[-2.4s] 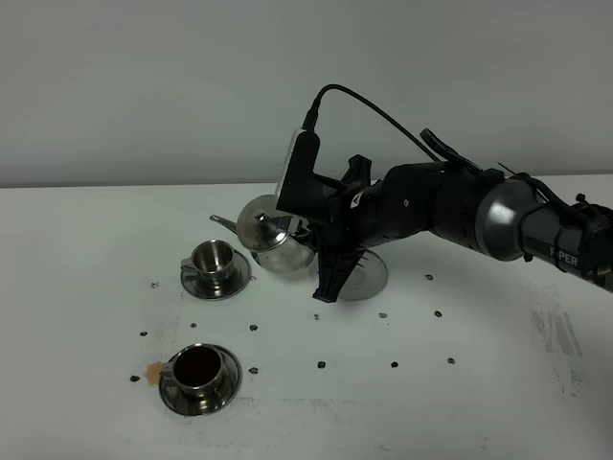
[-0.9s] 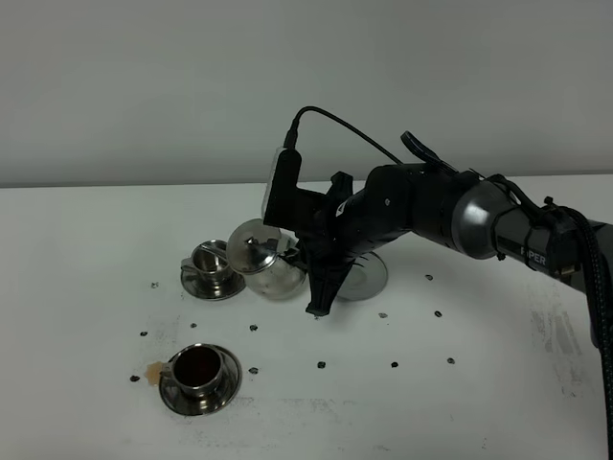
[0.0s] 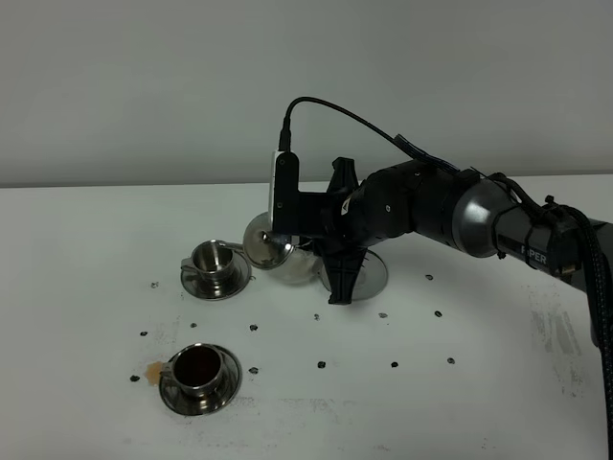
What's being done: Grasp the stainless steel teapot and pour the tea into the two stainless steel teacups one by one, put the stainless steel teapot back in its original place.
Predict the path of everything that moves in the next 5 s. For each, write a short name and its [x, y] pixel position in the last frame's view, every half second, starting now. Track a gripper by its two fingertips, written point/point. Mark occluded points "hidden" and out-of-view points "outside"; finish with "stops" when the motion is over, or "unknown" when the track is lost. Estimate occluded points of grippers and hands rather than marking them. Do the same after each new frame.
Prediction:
stainless steel teapot: [283, 247] [284, 246] [282, 237] [281, 239] [281, 232] [279, 227] [280, 228] [281, 229] [280, 224] stops
black robot gripper: [299, 243]/[301, 235] [300, 240]/[300, 231] [298, 230]/[297, 222] [297, 231]/[295, 223] [297, 225]/[295, 216] [294, 219]/[291, 211] [294, 219]/[291, 211] [294, 219]/[290, 212] [293, 215]/[289, 207] [292, 210]/[288, 202] [288, 211]/[284, 203]

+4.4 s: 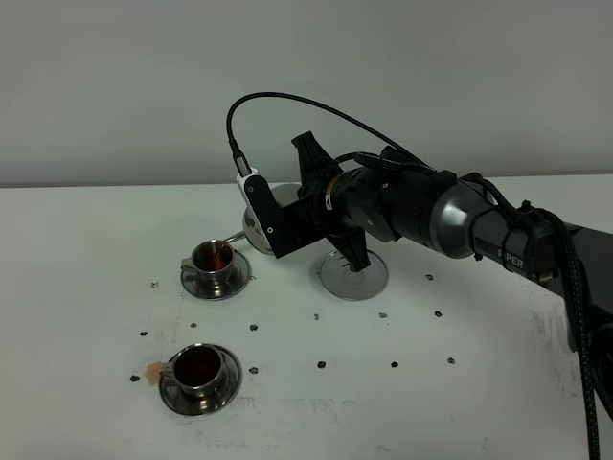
stainless steel teapot: [280, 219] [276, 221] [277, 220] [275, 220] [272, 223] [270, 225] [277, 213] [285, 216] [298, 219] [290, 239] [283, 257]
black robot gripper: [293, 210]/[289, 202] [289, 211]/[284, 203] [289, 209]/[284, 202] [286, 210]/[282, 202] [285, 212]/[280, 205] [284, 216]/[279, 208] [296, 207]/[295, 199] [304, 215]/[308, 208] [312, 225]/[320, 218] [305, 249]/[313, 242] [297, 270]/[305, 264]

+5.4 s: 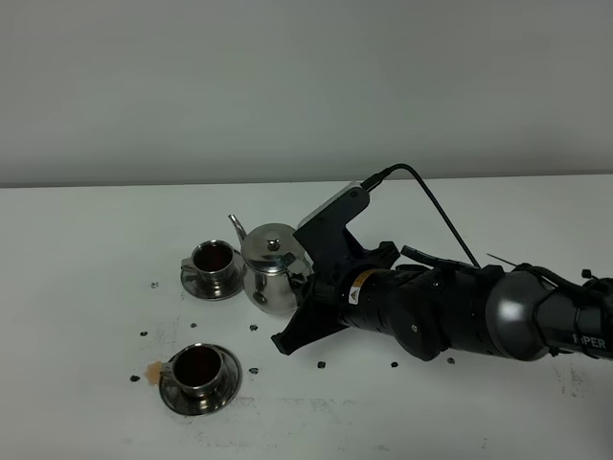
stainless steel teapot: [276, 269] [267, 280] [267, 294] [272, 294] [302, 276] [333, 258] [353, 247] [353, 249] stops
black robot gripper: [290, 284]/[299, 277] [284, 294]/[292, 288] [285, 309]/[293, 302] [289, 309]/[298, 303] [319, 291]/[327, 284] [349, 272]/[357, 266] [369, 261]/[377, 255] [368, 264]/[377, 258] [364, 268]/[381, 255] [359, 273]/[387, 251] [366, 248]/[403, 219]

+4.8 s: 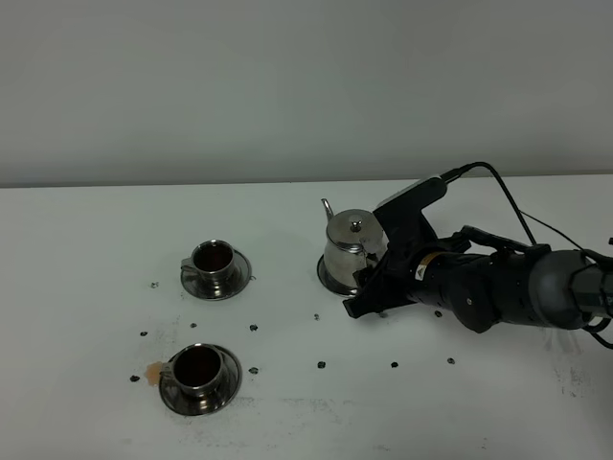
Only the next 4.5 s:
black robot gripper: [356, 276]/[391, 248] [379, 207]/[421, 174] [455, 147]/[504, 112] outside outside outside outside outside outside outside

